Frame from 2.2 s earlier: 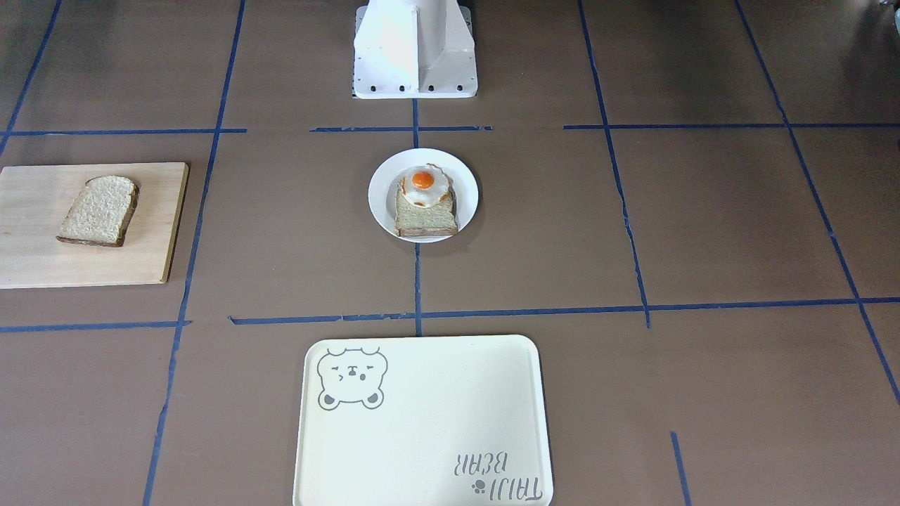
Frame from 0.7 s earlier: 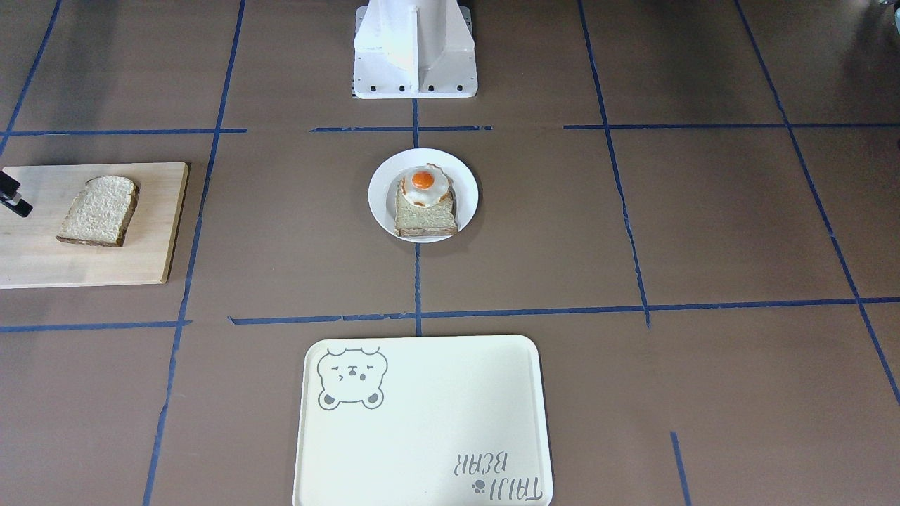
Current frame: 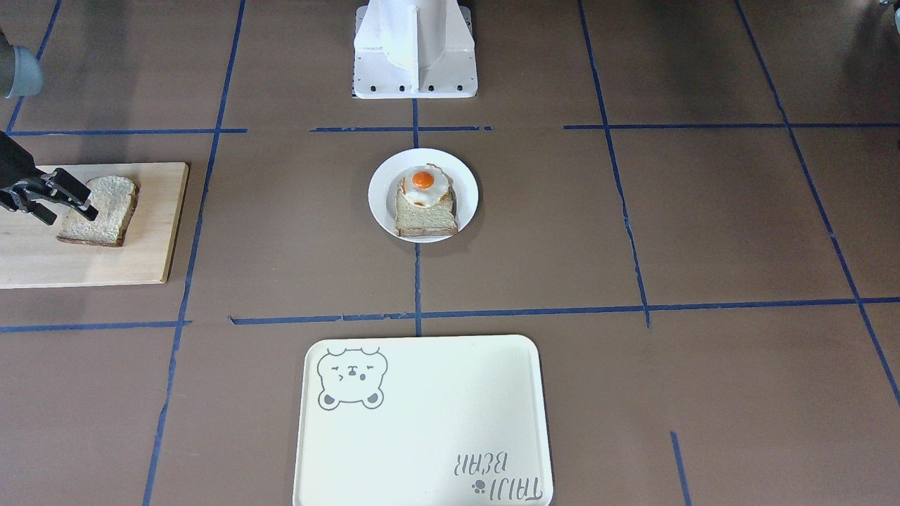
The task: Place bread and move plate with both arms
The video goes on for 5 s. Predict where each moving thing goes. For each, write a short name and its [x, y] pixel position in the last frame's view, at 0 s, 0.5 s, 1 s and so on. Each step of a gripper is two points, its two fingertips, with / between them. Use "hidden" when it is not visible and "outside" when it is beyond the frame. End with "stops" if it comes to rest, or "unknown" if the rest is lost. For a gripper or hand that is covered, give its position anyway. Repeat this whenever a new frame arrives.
slice of bread: [98, 211] [98, 211] [98, 211] [98, 211] [107, 206] [117, 201] [161, 198] [255, 198] [350, 198] [415, 198] [421, 197]
robot's right gripper: [94, 218]/[55, 222] [91, 213]/[55, 217] [88, 212]/[54, 215] [91, 212]/[61, 214] [86, 214]/[75, 215] [84, 211]/[82, 211] [111, 195]/[109, 196] [196, 211]/[194, 212] [330, 204]/[327, 205] [397, 202]/[394, 203] [409, 196]/[407, 197]

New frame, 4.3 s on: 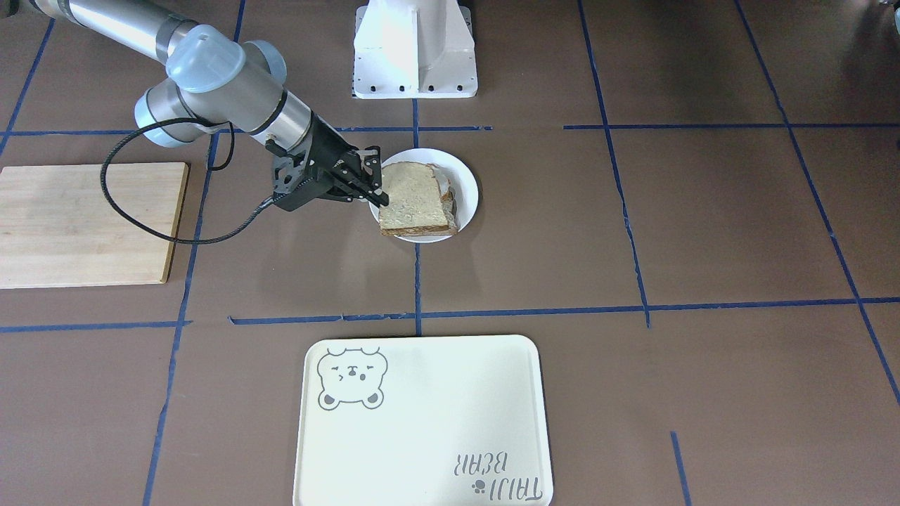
robot's left gripper: outside/[898, 147] outside/[898, 147] outside/[898, 147] outside/[898, 147] outside/[899, 147] outside outside/[899, 175] [864, 187]/[824, 162] [725, 197]/[690, 182] [585, 201]/[550, 191] [495, 183]/[464, 173]
robot's right gripper: [383, 202]/[381, 203] [408, 197]/[406, 198] [404, 196]/[402, 197] [400, 198]/[397, 199] [389, 209]/[358, 218] [294, 235]/[244, 245] [89, 216]/[28, 235] outside outside stops

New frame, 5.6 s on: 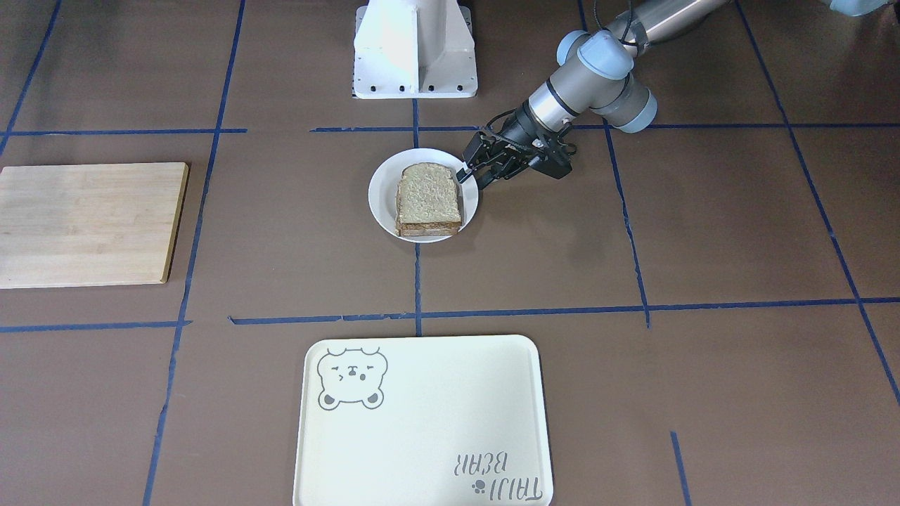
slice of bread: [429, 195] [427, 195] [430, 203] [437, 216] [443, 228] [443, 287] [440, 357] [438, 428] [437, 446] stops
white plate with egg toast: [423, 195] [422, 195] [425, 202] [429, 214] [434, 225] [432, 283] [429, 351] [426, 420] [425, 439] stops
robot's left gripper: [478, 190]/[459, 184] [466, 198]/[453, 194] [459, 196]/[456, 195] [456, 190]/[454, 189] [468, 209]/[466, 208] [490, 277]/[489, 277] [478, 379]/[477, 380] [458, 404]/[457, 405] [468, 370]/[453, 384] [541, 302]/[520, 312] [703, 296]/[674, 296]

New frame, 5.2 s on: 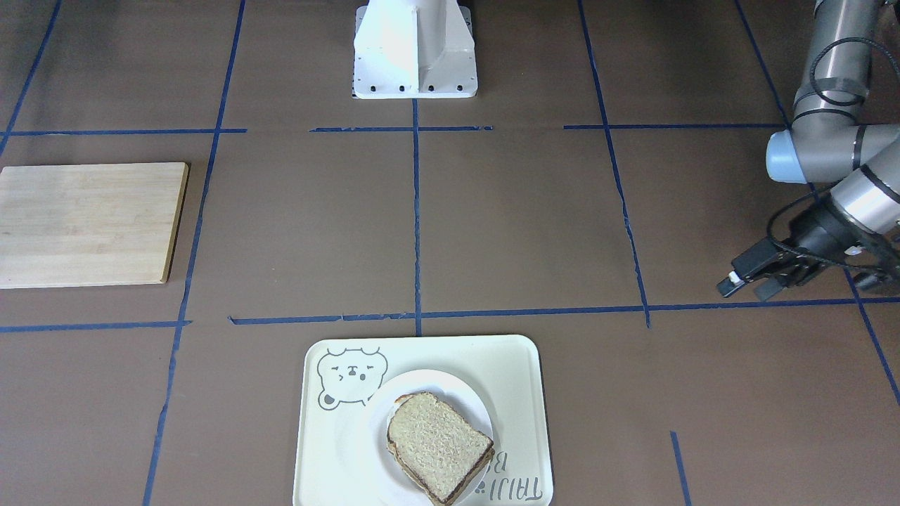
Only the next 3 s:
robot's left gripper: [753, 296]/[719, 293] [889, 291]/[838, 281] outside outside outside stops

